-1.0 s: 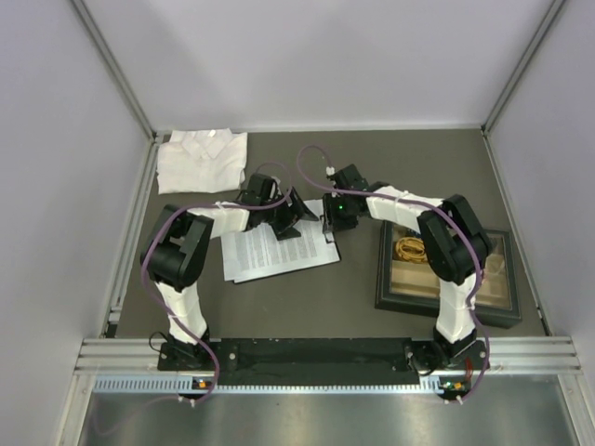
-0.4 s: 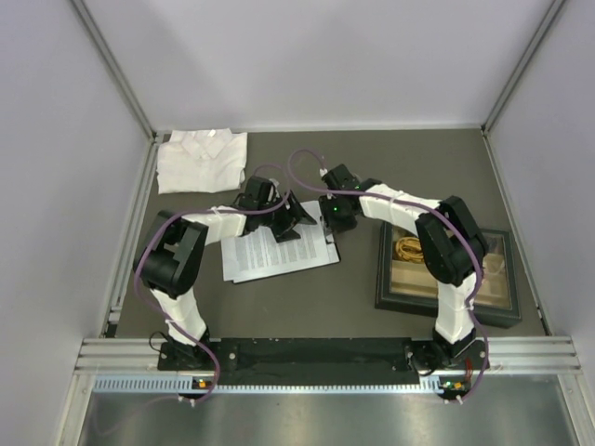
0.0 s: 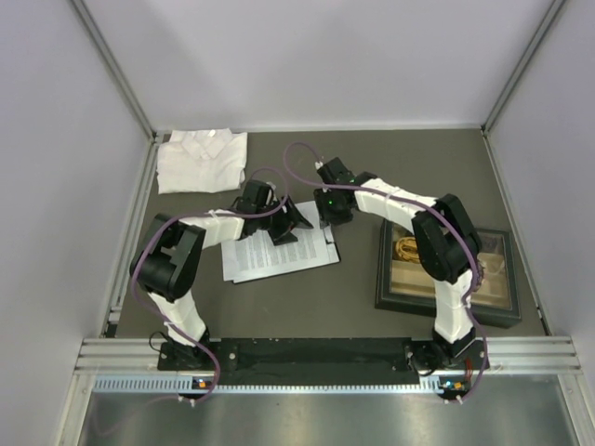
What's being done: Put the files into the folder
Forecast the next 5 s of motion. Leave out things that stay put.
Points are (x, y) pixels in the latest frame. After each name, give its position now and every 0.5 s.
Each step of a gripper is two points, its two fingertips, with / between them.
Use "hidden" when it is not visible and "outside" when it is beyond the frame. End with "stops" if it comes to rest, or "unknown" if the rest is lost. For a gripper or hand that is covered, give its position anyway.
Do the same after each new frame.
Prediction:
white printed paper sheets: (277, 241) (277, 241) (277, 241) (277, 241) (276, 241) (273, 240) (271, 238) (267, 237) (264, 236) stops
black clipboard folder: (280, 242) (280, 242) (280, 242) (280, 242) (280, 242) (278, 241) (275, 240) (270, 237) (266, 236) stops
robot's left gripper: (298, 238)/(312, 226) (296, 241)/(309, 229) (296, 241)/(309, 228) (296, 241)/(310, 226) (303, 238)/(316, 222) (298, 237)/(317, 221) (242, 227)/(262, 209) (210, 261)/(231, 240) (215, 259)/(233, 238) (199, 249)/(220, 229) (278, 233)/(286, 225)
robot's right gripper: (322, 226)/(334, 224) (324, 232)/(333, 230) (328, 230)/(330, 230) (328, 230)/(330, 229) (328, 229)/(329, 229) (322, 228)/(322, 228) (319, 228)/(320, 228) (315, 228)/(316, 228) (311, 228)/(311, 228) stops

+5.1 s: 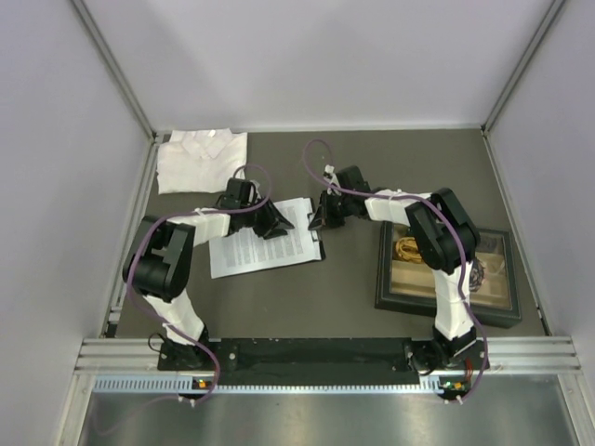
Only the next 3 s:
robot's left gripper: (287, 231)/(293, 226) (291, 235)/(295, 231) (291, 236)/(295, 232) (290, 234)/(294, 230) (297, 234)/(300, 231) (296, 237)/(304, 231) (275, 228)/(293, 219)

